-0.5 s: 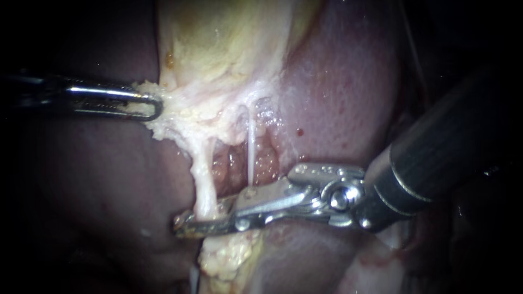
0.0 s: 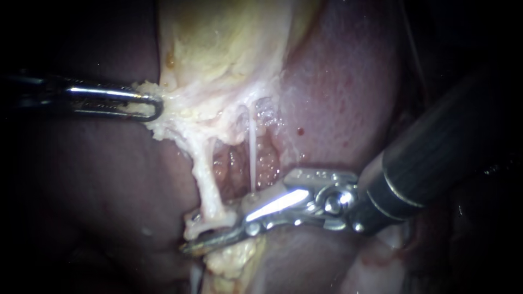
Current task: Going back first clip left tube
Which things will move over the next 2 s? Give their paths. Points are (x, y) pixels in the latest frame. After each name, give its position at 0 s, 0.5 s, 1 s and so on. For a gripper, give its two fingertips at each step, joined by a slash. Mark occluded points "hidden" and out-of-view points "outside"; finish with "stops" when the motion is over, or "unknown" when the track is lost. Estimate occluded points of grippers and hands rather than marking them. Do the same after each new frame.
white surgical clip: (210, 223) (211, 204) (211, 201) (214, 203) (220, 206)
gallbladder with white tubes: (226, 78) (226, 76) (226, 75) (230, 77) (240, 79)
left gripper: (162, 107)/(159, 103) (162, 108)/(159, 104) (160, 109)/(157, 105) (167, 111)/(164, 106) (187, 116)/(184, 111)
right gripper: (186, 216)/(181, 249) (192, 184)/(184, 218) (228, 167)/(225, 211) (279, 154)/(282, 206) (302, 144)/(304, 195)

